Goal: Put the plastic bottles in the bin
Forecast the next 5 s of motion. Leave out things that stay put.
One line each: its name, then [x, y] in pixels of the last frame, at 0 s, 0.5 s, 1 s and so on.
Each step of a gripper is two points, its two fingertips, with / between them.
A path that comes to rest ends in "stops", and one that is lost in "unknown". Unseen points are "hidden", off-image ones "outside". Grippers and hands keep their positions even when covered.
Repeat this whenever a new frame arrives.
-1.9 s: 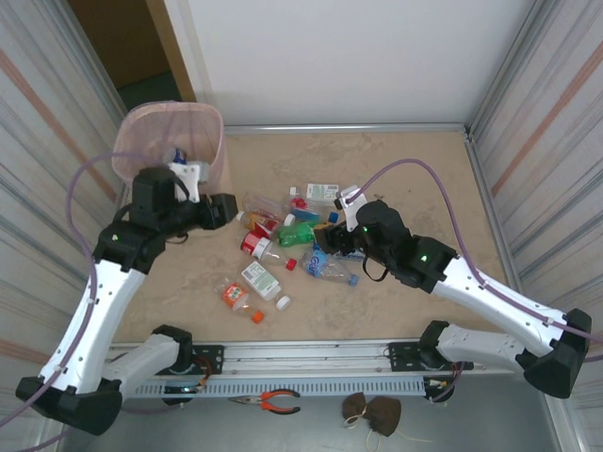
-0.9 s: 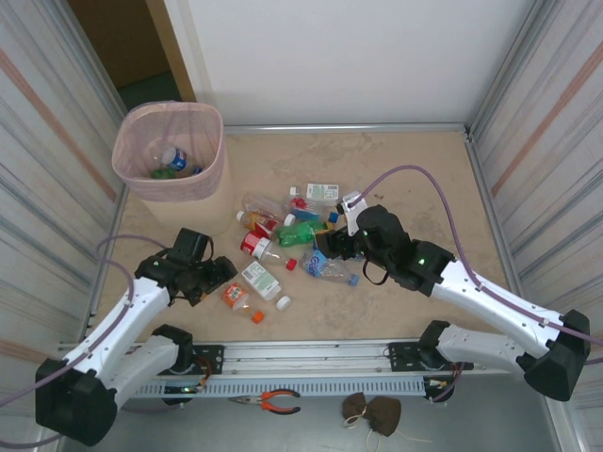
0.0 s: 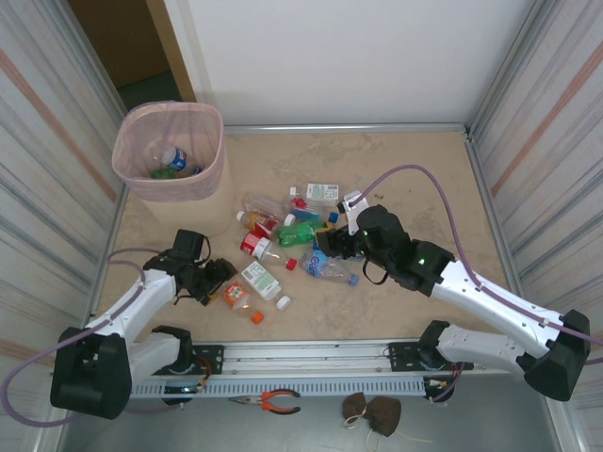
orange-label bottle with orange cap: [238, 299] [232, 275] [220, 218] [202, 179] [184, 140] [181, 134] [187, 149] [191, 163] [191, 167] [191, 167] hidden
robot's left gripper: [219, 292]/[234, 277] [215, 266]/[230, 252] [201, 197]/[219, 192] [172, 113]/[197, 116] [157, 85]/[184, 89] [174, 122]/[195, 134] [181, 146]/[199, 163] [184, 143]/[205, 165] [182, 126]/[208, 148] [177, 118]/[208, 136] [180, 142]/[209, 151]
robot's right gripper: [321, 230]/[345, 218] [321, 230]/[345, 218] [321, 227]/[346, 215] [321, 225]/[346, 213] [319, 224]/[344, 212] [314, 224]/[338, 211] [309, 221]/[333, 208] [308, 220]/[332, 207] [309, 221]/[334, 208] [314, 223]/[339, 210] [288, 264]/[308, 247]

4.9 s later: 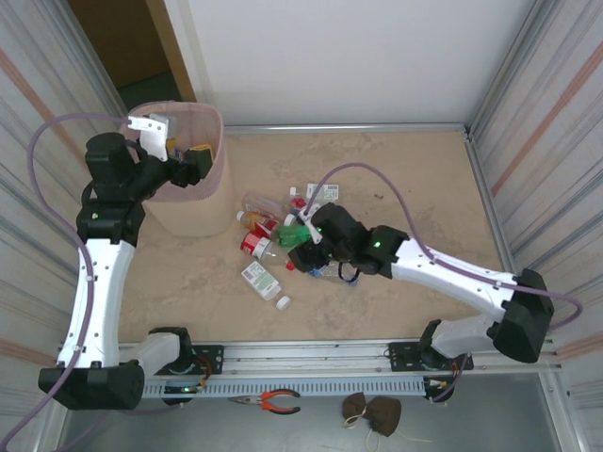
square clear bottle with white cap: [265, 284] [265, 284] [263, 284] [263, 284] [258, 272] [267, 239] [285, 208] [294, 202] [295, 205] [297, 198] [300, 194]
robot's left gripper: [179, 137]/[209, 148] [178, 144]/[207, 150] [178, 146]/[206, 151] [178, 147]/[207, 152] [178, 147]/[207, 152] [188, 144]/[214, 151] [207, 137]/[226, 160] [262, 156]/[266, 202] [293, 174]/[288, 219] [297, 182]/[290, 221] [300, 186]/[292, 218]
robot's right gripper: [294, 253]/[316, 237] [267, 286]/[285, 267] [260, 299]/[279, 276] [264, 301]/[280, 282] [262, 296]/[277, 279] [264, 264]/[280, 248] [285, 233]/[301, 218] [298, 231]/[310, 206] [292, 242]/[303, 212] [293, 235]/[304, 205] [295, 230]/[307, 199]

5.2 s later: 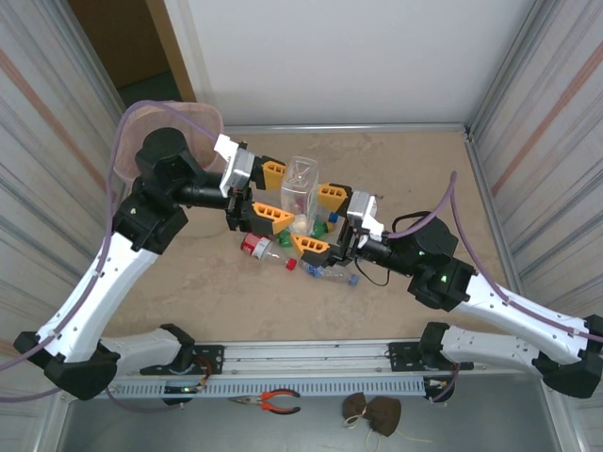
square clear bottle with white cap: [300, 193] [261, 147] [199, 107] [168, 124] [167, 144] [167, 164] [171, 166] stops
robot's left gripper: [298, 185]/[293, 216] [253, 138]/[264, 162] [182, 97]/[204, 108] [148, 126]/[171, 130] [150, 155]/[172, 157] [154, 167]/[179, 168] [152, 156]/[180, 157] [155, 136]/[183, 136] [173, 138]/[195, 138] [177, 143]/[197, 144] [177, 141]/[197, 143]
robot's right gripper: [294, 233]/[310, 195] [320, 227]/[340, 188] [320, 226]/[343, 189] [320, 224]/[343, 188] [321, 221]/[345, 187] [324, 219]/[348, 188] [322, 216]/[348, 191] [327, 210]/[354, 196] [330, 222]/[358, 211] [334, 261]/[359, 248] [333, 280]/[355, 270]

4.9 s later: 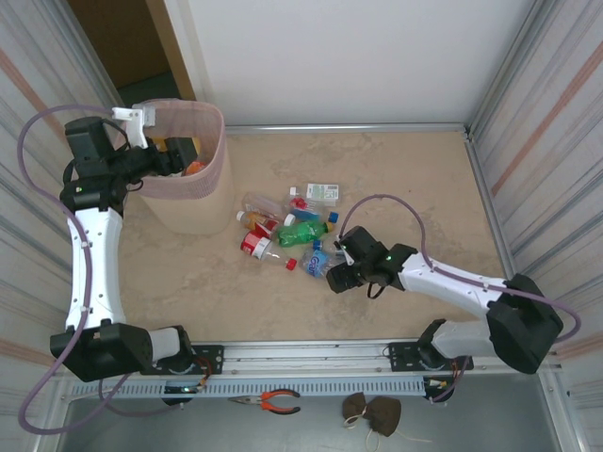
round water bottle with bright blue label: [327, 268] [325, 270] [315, 254] [304, 238] [297, 222] [301, 208] [305, 193] [306, 192] [305, 194] [277, 176] [233, 145]
robot's left gripper: [177, 141]/[198, 143] [178, 142]/[198, 143] [179, 143]/[198, 144] [180, 140]/[199, 142] [206, 141]/[221, 152] [264, 151]/[267, 186] [297, 166]/[288, 215] [305, 176]/[292, 223] [304, 183]/[294, 219] [299, 174]/[297, 208] [231, 121]/[248, 145]
robot's right gripper: [334, 278]/[357, 267] [331, 290]/[347, 281] [332, 298]/[342, 292] [323, 286]/[332, 279] [304, 254]/[313, 246] [300, 228]/[307, 217] [298, 227]/[304, 212] [298, 229]/[302, 214] [297, 228]/[302, 213] [299, 235]/[313, 202] [309, 231]/[325, 199]

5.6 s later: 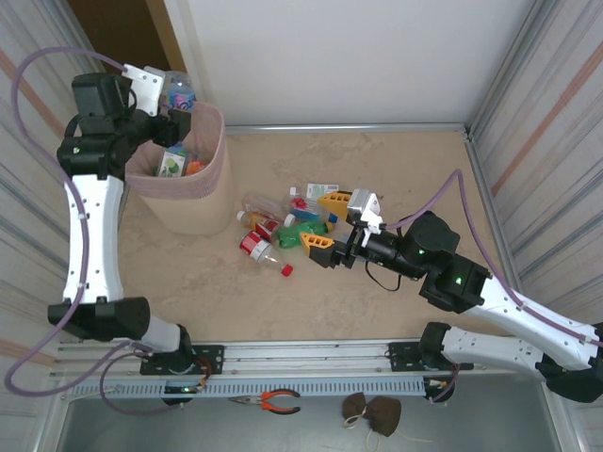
round water bottle with bright blue label: [179, 108] [170, 141] [177, 153] [176, 157] [175, 158] [175, 158] hidden hidden hidden hidden hidden
clear pale-label bottle with blue cap: hidden hidden hidden hidden [345, 248] [345, 248] [345, 248] [345, 247] [345, 246] [346, 243] [317, 221]
robot's left gripper: [162, 106]/[186, 115] [154, 146]/[177, 149] [167, 165]/[191, 166] [165, 162]/[191, 163] [163, 149]/[191, 151] [163, 143]/[191, 146] [165, 147]/[192, 149] [168, 151]/[194, 153] [170, 152]/[196, 154] [179, 140]/[202, 146] [204, 126]/[220, 140]
robot's right gripper: [303, 233]/[319, 202] [303, 233]/[320, 202] [303, 232]/[321, 202] [304, 227]/[325, 201] [335, 223]/[358, 204] [351, 248]/[364, 225] [360, 255]/[368, 232] [357, 260]/[362, 239] [358, 260]/[362, 246] [358, 258]/[363, 244] [322, 242]/[328, 227]

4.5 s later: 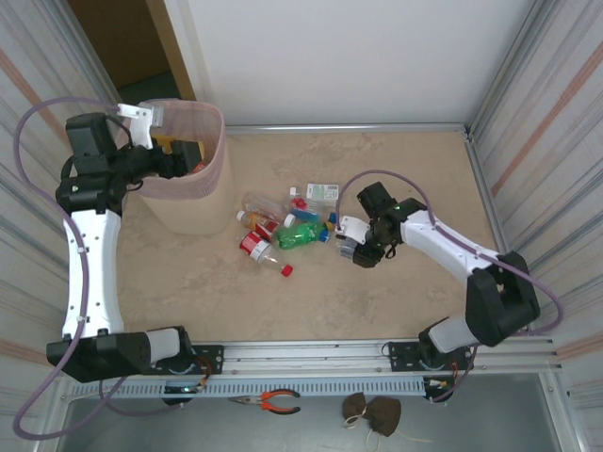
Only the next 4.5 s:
clear pale-label bottle with blue cap: [346, 243] [317, 221] [294, 213] [301, 204] [307, 202] [303, 202] [281, 180] [259, 157] [236, 135] [189, 128]
robot's left gripper: [179, 141]/[202, 146] [203, 126]/[219, 140] [261, 135]/[266, 166] [287, 151]/[285, 189] [301, 170]/[296, 200] [302, 172]/[297, 201] [303, 177]/[300, 194] [295, 158]/[297, 177] [238, 100]/[249, 113] [172, 79]/[185, 83]
robot's right gripper: [358, 259]/[363, 244] [323, 242]/[329, 228] [294, 232]/[298, 214] [298, 226]/[302, 204] [301, 224]/[306, 200] [298, 224]/[303, 201] [297, 227]/[303, 200] [310, 229]/[323, 190] [318, 230]/[333, 194] [318, 231]/[333, 196]

